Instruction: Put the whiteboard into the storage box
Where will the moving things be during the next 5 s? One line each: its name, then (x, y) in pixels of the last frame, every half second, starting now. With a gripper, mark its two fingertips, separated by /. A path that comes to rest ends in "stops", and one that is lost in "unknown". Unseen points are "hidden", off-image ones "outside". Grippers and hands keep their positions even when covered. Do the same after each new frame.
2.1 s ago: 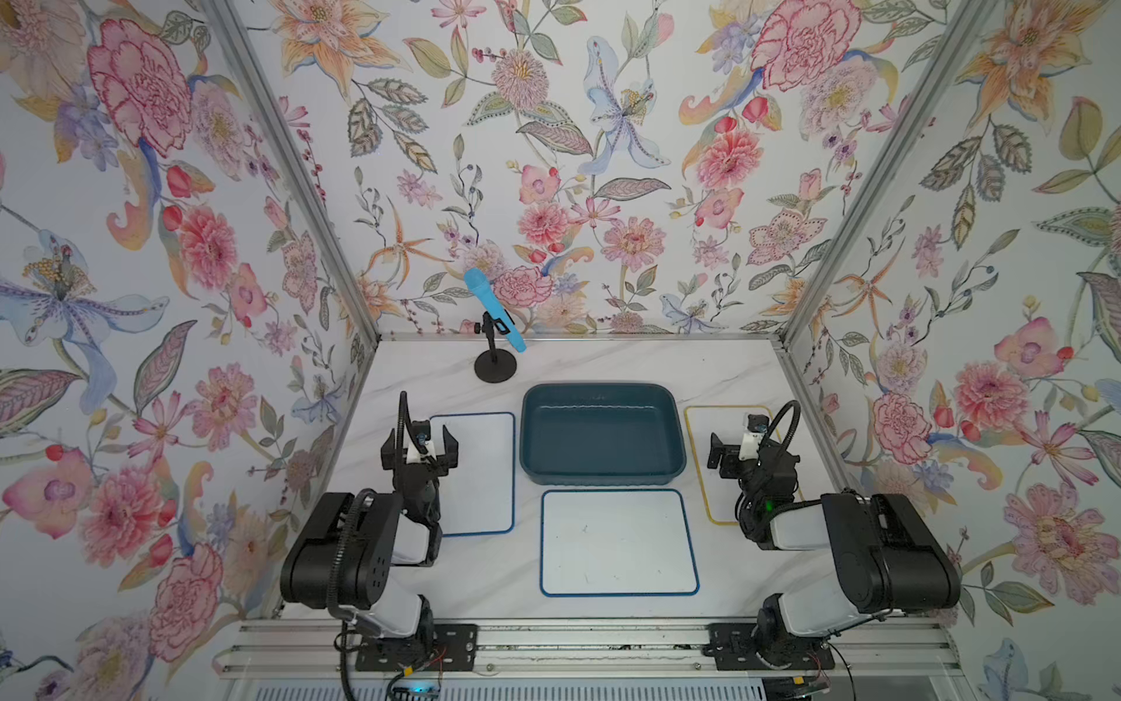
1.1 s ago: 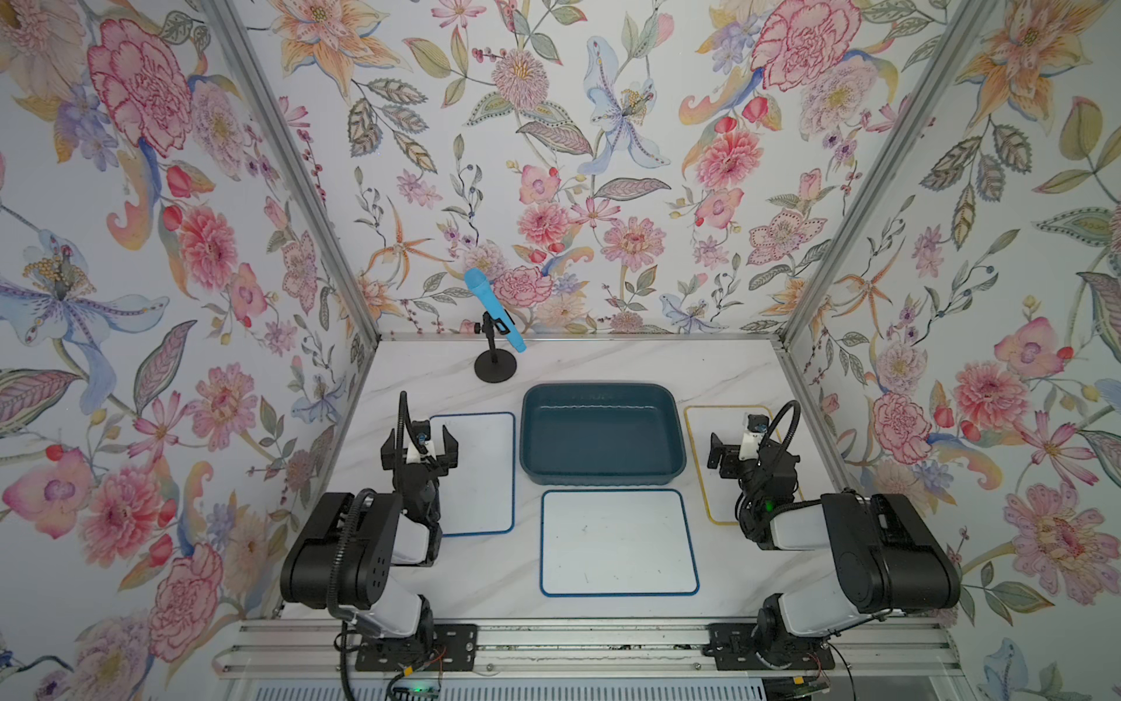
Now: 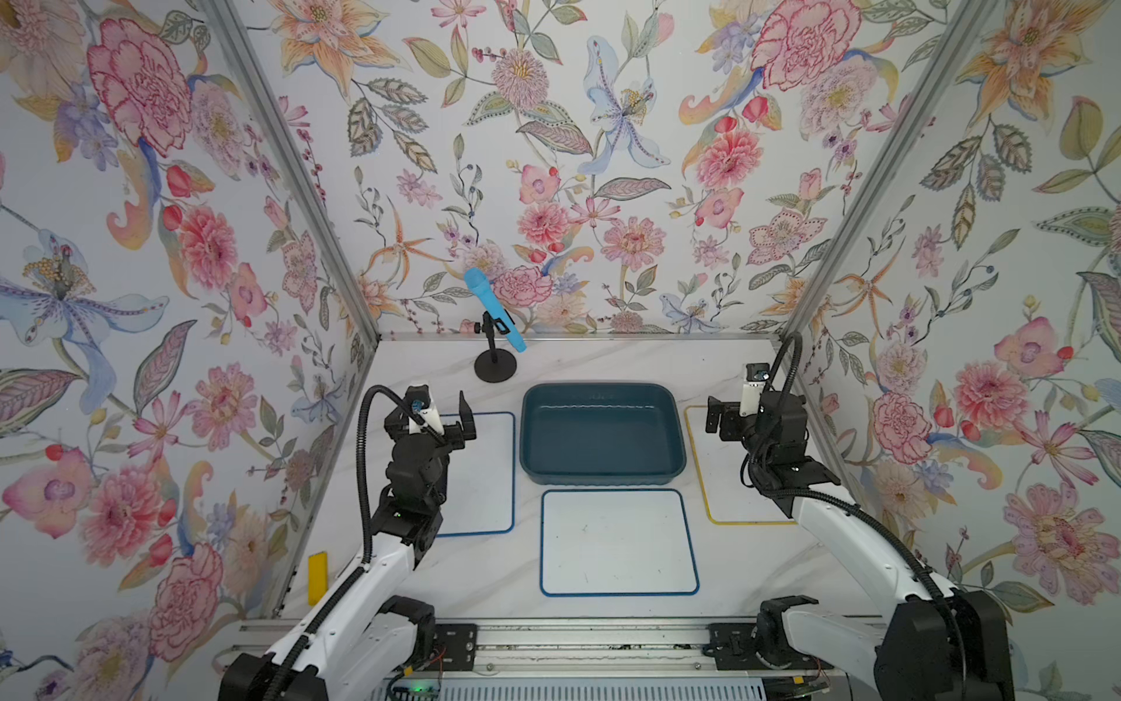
blue-framed whiteboard: (615, 540) (615, 540) (615, 540) (615, 540) (614, 540) (611, 537) (610, 531) (614, 520) (618, 510) (612, 510) (600, 517)
dark teal storage box: (603, 435) (603, 435) (603, 435) (603, 435) (603, 435) (603, 433) (601, 429) (599, 421) (599, 413) stops
robot's left gripper: (407, 399)/(458, 394) (477, 447)/(519, 447) (507, 512)/(546, 511) (512, 539)/(548, 537) (534, 550)/(567, 547) (540, 550)/(571, 542) (541, 548)/(568, 535) (544, 541)/(567, 529) (549, 525)/(562, 515) (550, 536)/(557, 531) (566, 551)/(578, 543)
robot's right gripper: (712, 398)/(760, 398) (686, 449)/(732, 451) (674, 520)/(717, 533) (667, 549)/(708, 565) (659, 546)/(695, 562) (656, 545)/(691, 561) (654, 525)/(686, 537) (656, 521)/(686, 532) (658, 514)/(689, 523) (658, 510)/(688, 519) (647, 512)/(673, 518)

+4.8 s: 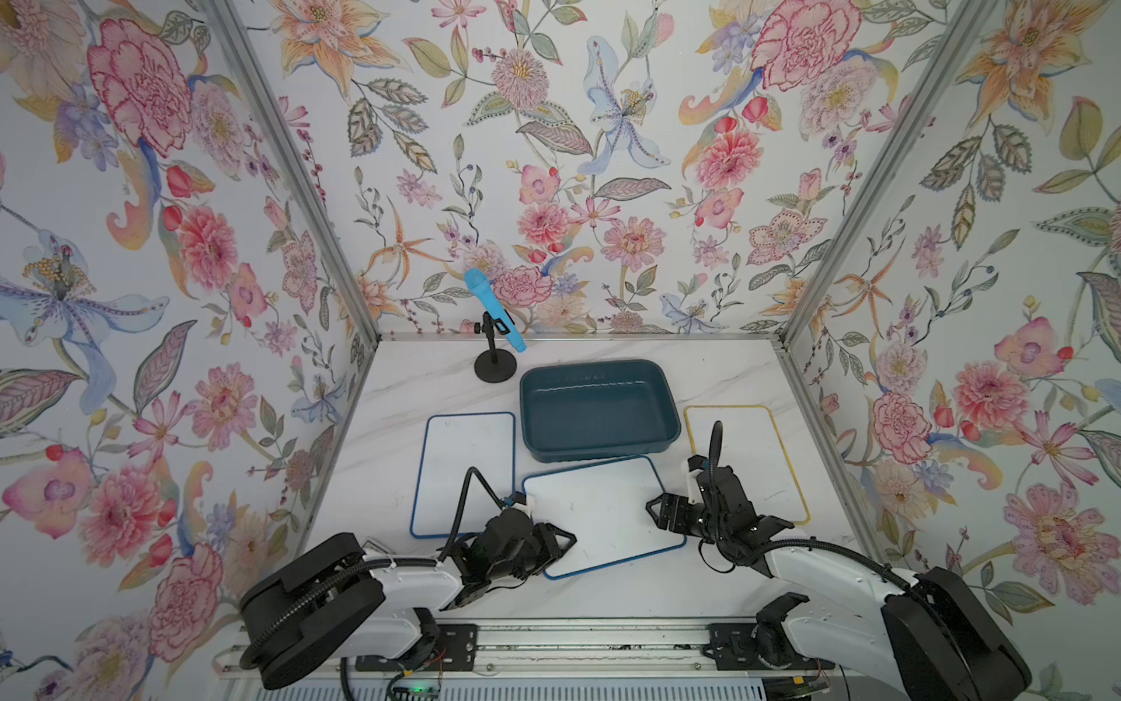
blue-framed whiteboard: (603, 515) (598, 519) (594, 522) (592, 525) (594, 521) (594, 515) (585, 498) (583, 457) (581, 390) (586, 372) (604, 378)
robot's left gripper: (564, 547)/(575, 538) (565, 552)/(577, 545) (558, 542)/(563, 538) (540, 541)/(557, 530) (535, 543)/(543, 538) (547, 522)/(549, 521) (537, 505)/(538, 504) (541, 458)/(543, 458) (545, 397)/(546, 397) (551, 372)/(552, 372) (568, 376)/(569, 376)
robot's right gripper: (647, 512)/(675, 518) (648, 517)/(674, 522) (642, 525)/(668, 532) (642, 538)/(667, 546) (642, 538)/(667, 547) (644, 535)/(669, 545) (659, 532)/(687, 547) (663, 529)/(691, 544) (664, 519)/(691, 533) (669, 491)/(698, 504) (673, 481)/(703, 494)

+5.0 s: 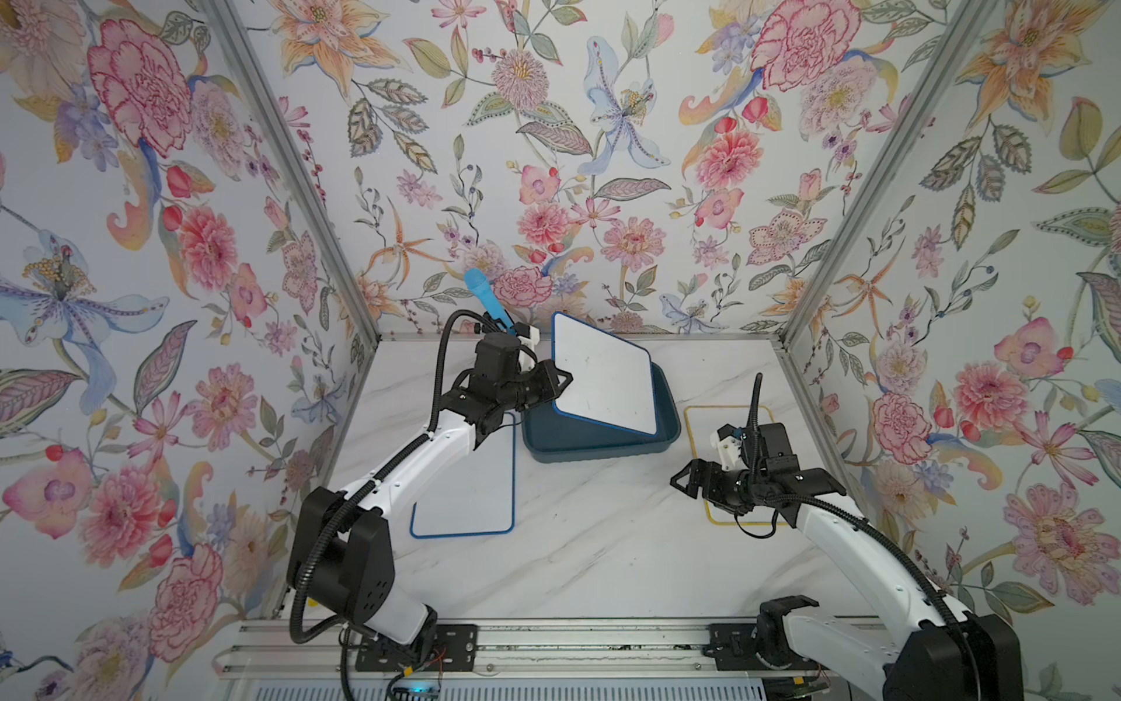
blue-framed whiteboard: (604, 377) (603, 393) (604, 410) (611, 413) (609, 420) (606, 425) stops
robot's left gripper: (568, 375)/(569, 375) (566, 394)/(567, 393) (562, 414)/(563, 414) (574, 408)/(574, 408) (555, 428)/(565, 423) (539, 420)/(562, 414) (524, 410)/(549, 406) (472, 453)/(500, 449) (408, 495)/(436, 480) (413, 506)/(440, 491) (426, 513)/(451, 497)
robot's right gripper: (673, 481)/(703, 494) (674, 481)/(705, 495) (675, 481)/(706, 495) (675, 481)/(706, 495) (674, 483)/(705, 498) (674, 483)/(706, 498) (674, 483)/(706, 498) (651, 499)/(683, 508) (626, 505)/(658, 512) (615, 508)/(647, 514) (613, 508)/(644, 514)

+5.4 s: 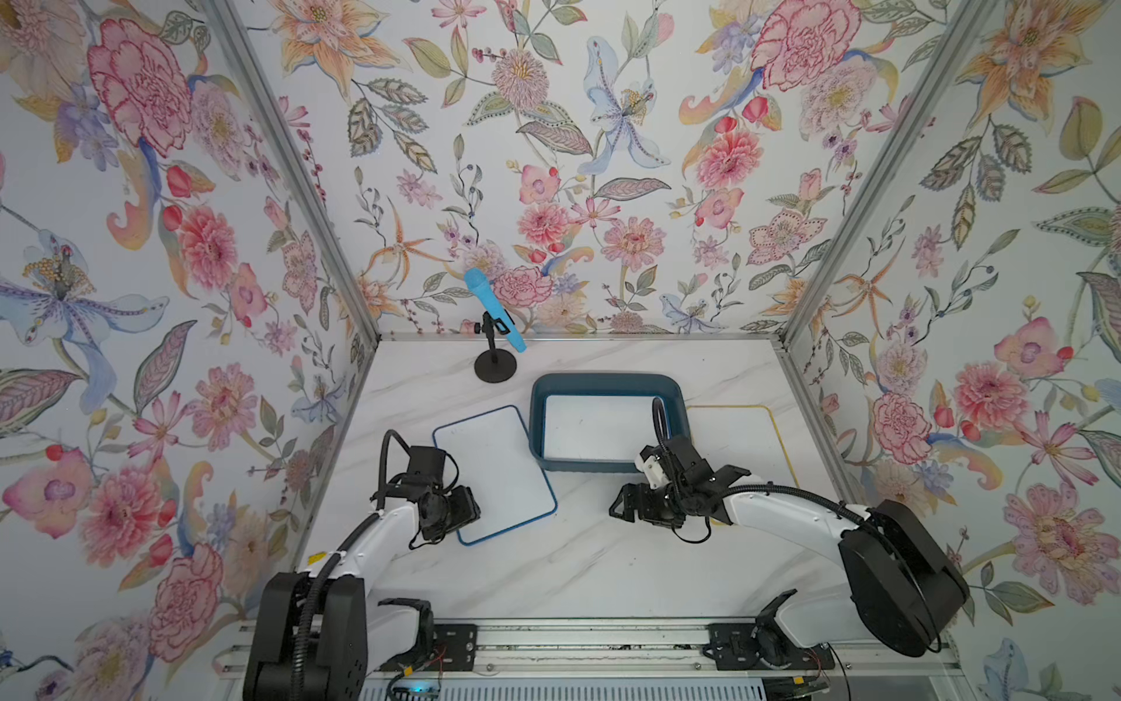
blue-framed whiteboard: (492, 473) (503, 477) (504, 477) (504, 477) (504, 479) (521, 497) (541, 516) (561, 524) (582, 517) (593, 516) (601, 514)
robot's left gripper: (455, 524)/(478, 512) (485, 530)/(510, 518) (431, 429)/(460, 424) (426, 416)/(455, 415) (445, 431)/(471, 429) (456, 464)/(482, 455) (478, 495)/(502, 482) (488, 509)/(511, 496) (512, 514)/(532, 500) (524, 514)/(542, 501) (533, 534)/(549, 523)
robot's right gripper: (611, 511)/(642, 517) (606, 515)/(638, 520) (589, 524)/(621, 530) (574, 512)/(606, 517) (573, 513)/(606, 518) (577, 517)/(610, 520) (598, 548)/(632, 553) (602, 533)/(631, 544) (623, 508)/(654, 519) (631, 503)/(664, 513) (632, 490)/(664, 499)

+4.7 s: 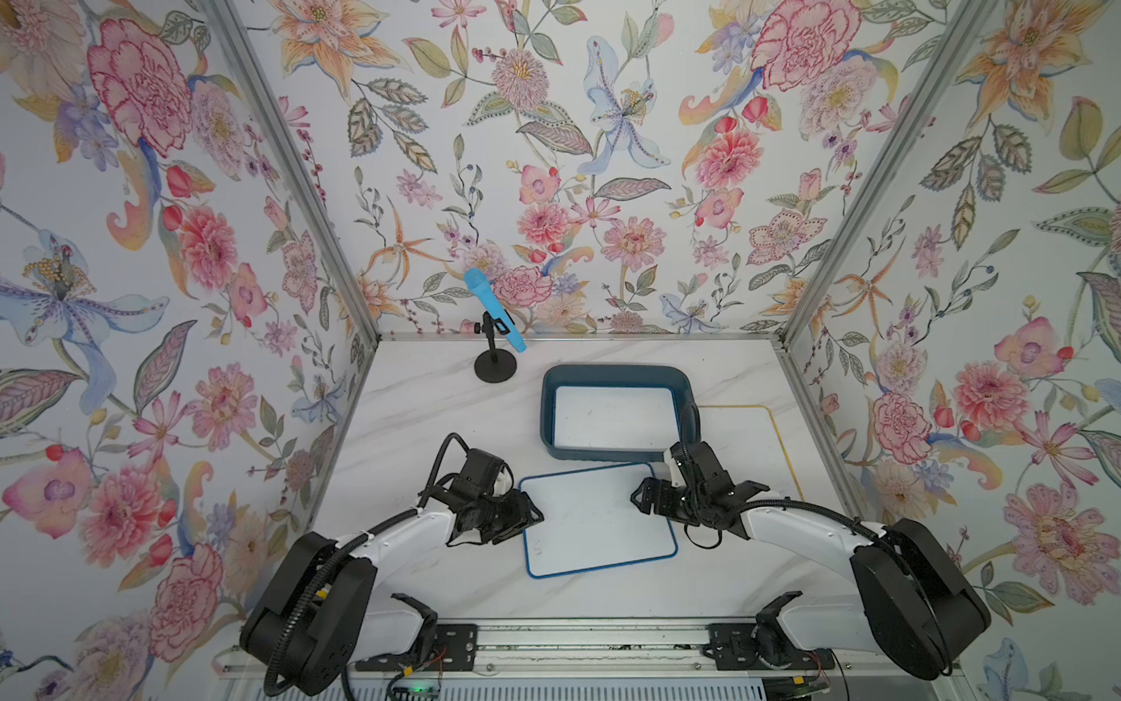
blue-framed whiteboard: (595, 519) (604, 511) (609, 506) (611, 502) (611, 501) (600, 505) (585, 512) (569, 519) (572, 514) (579, 506) (588, 499)
robot's left gripper: (525, 528)/(544, 518) (541, 529)/(556, 518) (544, 525)/(555, 514) (544, 518)/(549, 510) (550, 515)/(556, 511) (536, 523)/(553, 518) (515, 519)/(539, 513) (496, 512)/(524, 504) (481, 530)/(512, 521) (507, 524)/(536, 516) (519, 510)/(541, 495)
robot's right gripper: (630, 500)/(663, 509) (637, 485)/(669, 494) (642, 483)/(671, 490) (644, 481)/(672, 488) (650, 479)/(675, 487) (644, 484)/(665, 489) (629, 499)/(652, 505) (620, 520)/(642, 527) (620, 523)/(642, 531) (626, 516)/(649, 525) (631, 498)/(656, 506)

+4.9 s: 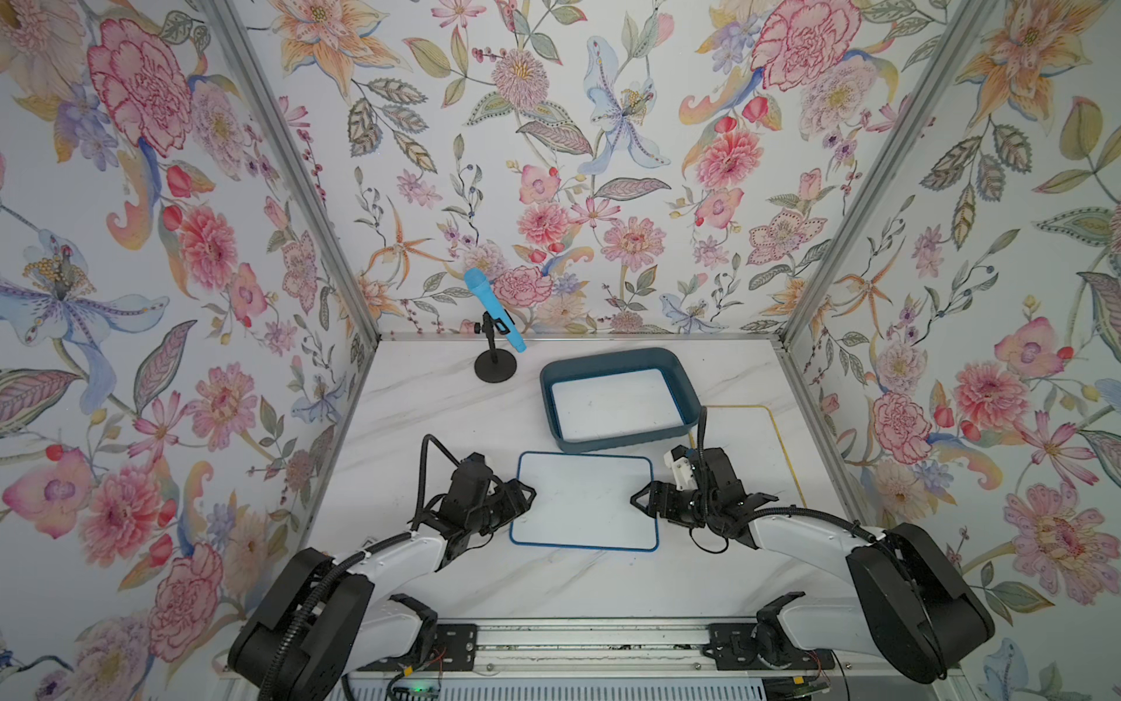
blue-framed whiteboard: (585, 499) (601, 499) (603, 499) (606, 501) (610, 502) (613, 503) (613, 503) (613, 503) (611, 505) (608, 501) (604, 497)
robot's left gripper: (516, 509)/(537, 495) (537, 523)/(557, 506) (541, 523)/(557, 506) (544, 529)/(559, 516) (594, 472)/(604, 467) (562, 505)/(578, 499) (539, 541)/(557, 532) (540, 547)/(558, 537) (550, 539)/(567, 528) (542, 520)/(559, 510) (537, 517)/(556, 507)
robot's right gripper: (630, 503)/(654, 511) (638, 484)/(664, 490) (641, 481)/(666, 488) (644, 475)/(666, 482) (612, 533)/(628, 538) (633, 497)/(653, 505) (657, 482)/(681, 491) (658, 470)/(685, 477) (652, 484)/(677, 488) (652, 499)/(677, 504) (645, 487)/(668, 493)

